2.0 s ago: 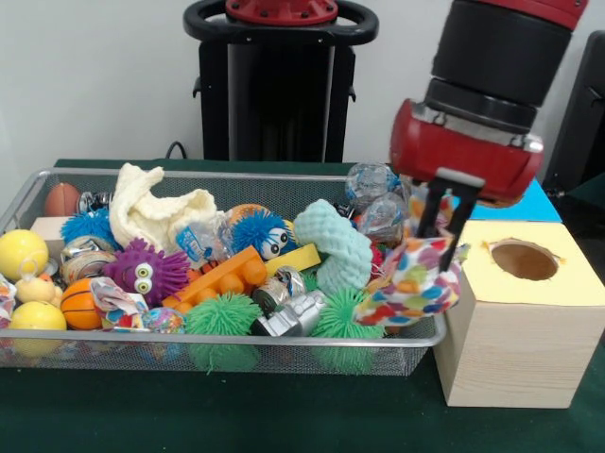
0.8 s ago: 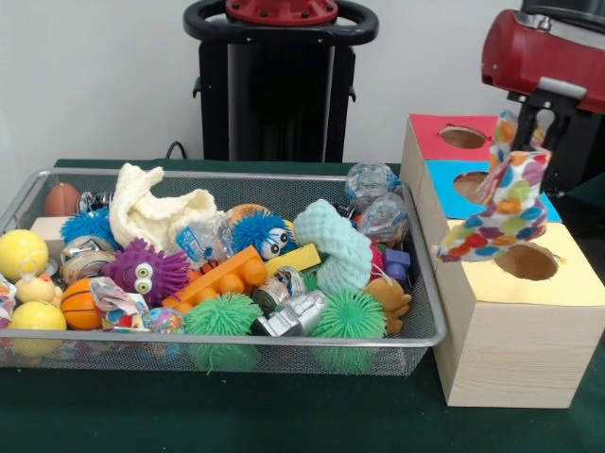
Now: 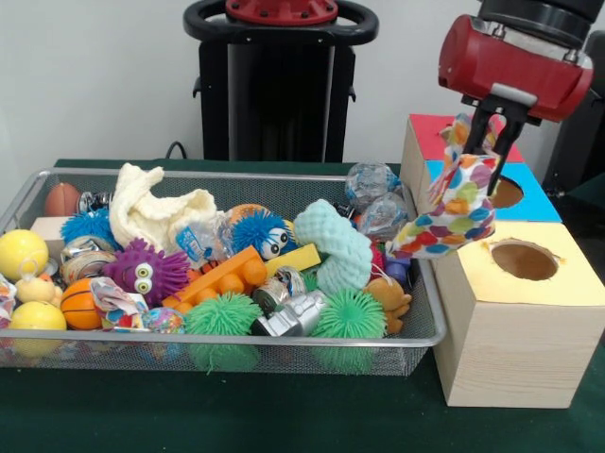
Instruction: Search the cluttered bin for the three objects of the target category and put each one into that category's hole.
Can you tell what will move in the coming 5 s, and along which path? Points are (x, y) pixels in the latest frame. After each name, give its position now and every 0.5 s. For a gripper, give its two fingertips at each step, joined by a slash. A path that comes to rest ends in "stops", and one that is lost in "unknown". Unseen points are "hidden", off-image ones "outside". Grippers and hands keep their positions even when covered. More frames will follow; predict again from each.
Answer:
crumpled polka-dot paper: (450, 202) (425, 204) (449, 191) (497, 190) (513, 204) (502, 215) (492, 211) (482, 204) (486, 200) (536, 216) (556, 244)
gripper: (462, 187)/(462, 187) (440, 190)/(440, 190) (464, 177)/(464, 177) (514, 179)/(514, 179) (529, 194)/(529, 194) (510, 219)/(510, 219) (480, 225)/(480, 225) (472, 212)/(472, 212) (494, 200)/(494, 200) (548, 220)/(548, 220) (573, 253)/(573, 253)

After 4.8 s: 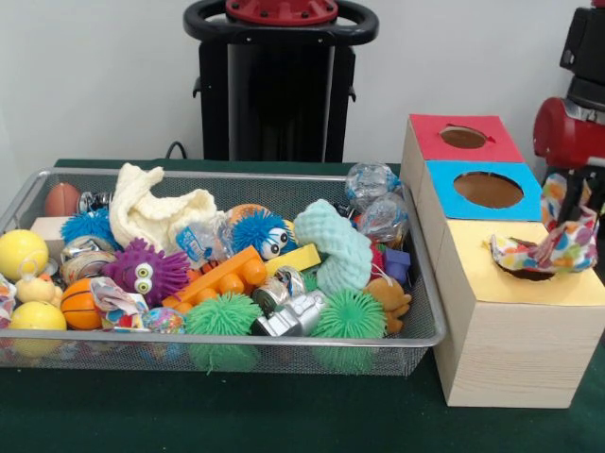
crumpled polka-dot paper: (552, 238) (562, 254) (579, 251) (578, 260) (554, 240) (538, 223) (530, 223) (510, 229) (515, 231) stops
gripper: (565, 240)/(565, 240) (581, 265)/(581, 265) (595, 271)/(595, 271) (577, 276)/(577, 276) (539, 260)/(539, 260) (526, 242)/(526, 242) (514, 242)/(514, 242) (483, 250)/(483, 250) (487, 252)/(487, 252) stops

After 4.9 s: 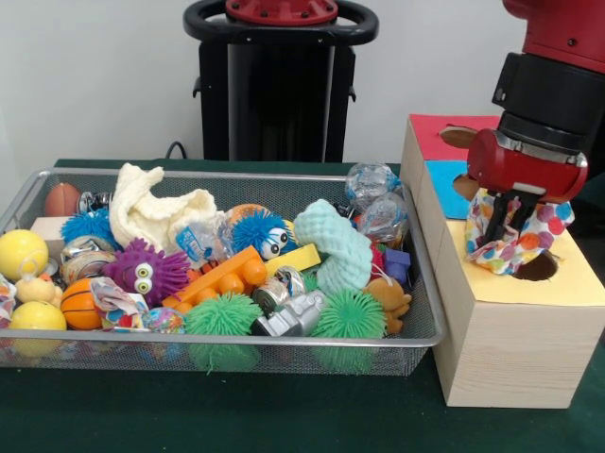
crumpled polka-dot paper: (516, 232) (518, 225) (525, 221) (527, 221) (524, 230) (530, 238) (541, 243) (527, 254) hidden hidden hidden
gripper: (489, 253)/(489, 253) (492, 249)/(492, 249) (509, 240)/(509, 240) (511, 238)/(511, 238) (495, 252)/(495, 252) (511, 267)/(511, 267) (532, 277)/(532, 277) (524, 289)/(524, 289) (500, 319)/(500, 319) (495, 326)/(495, 326) (495, 323)/(495, 323)

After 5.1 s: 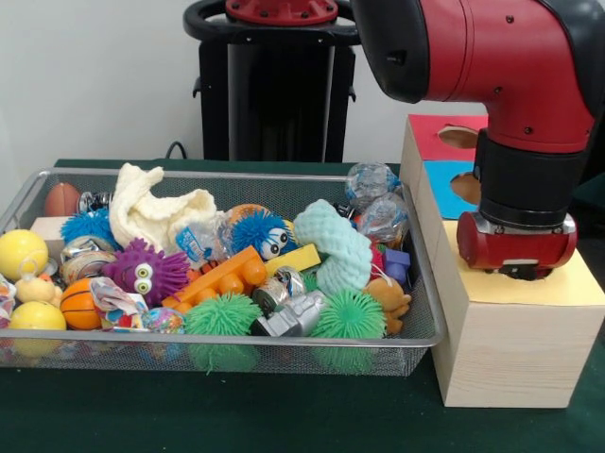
gripper: (509, 319)/(497, 320) (519, 313)/(493, 314) (523, 297)/(495, 299) (531, 264)/(500, 265) (532, 259)/(501, 261) (534, 255)/(502, 257) (534, 256)/(502, 258) (520, 259)/(516, 259) (520, 258)/(520, 258) (518, 223)/(518, 223) (544, 165)/(544, 165)

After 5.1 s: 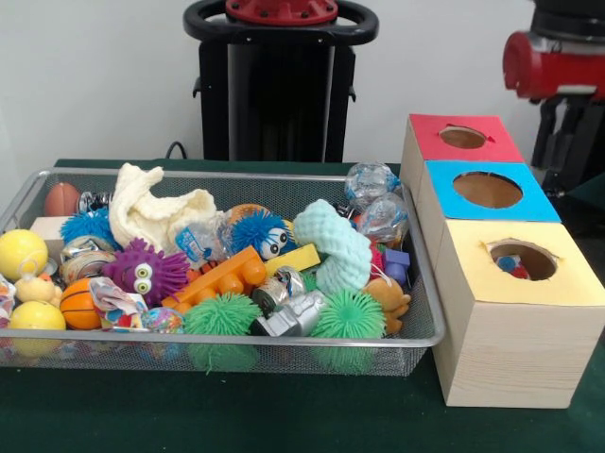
gripper: (551, 160)/(551, 160) (559, 156)/(559, 156) (464, 154)/(464, 154) (355, 133)/(355, 133) (363, 120)/(363, 120) (363, 117)/(363, 117) (351, 112)/(351, 112) (352, 109)/(352, 109) (344, 109)/(344, 109) (316, 105)/(316, 105) (282, 116)/(282, 116)

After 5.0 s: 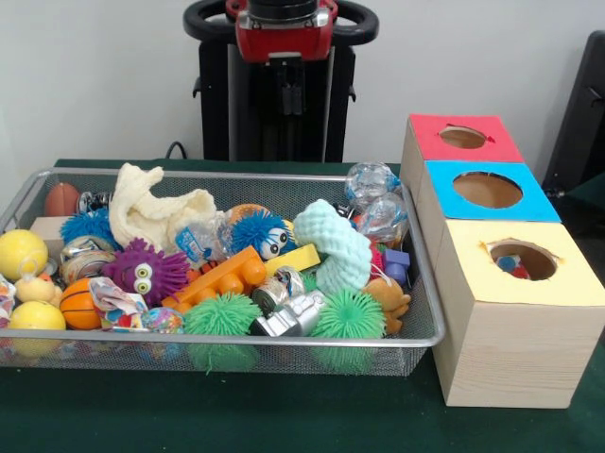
gripper: (289, 112)/(289, 112) (278, 141)/(278, 141) (299, 183)/(299, 183) (348, 234)/(345, 234) (433, 281)/(385, 289) (399, 288)/(347, 295) (261, 253)/(208, 256) (259, 220)/(209, 222) (289, 207)/(246, 212) (292, 214)/(252, 219) (299, 224)/(261, 230)

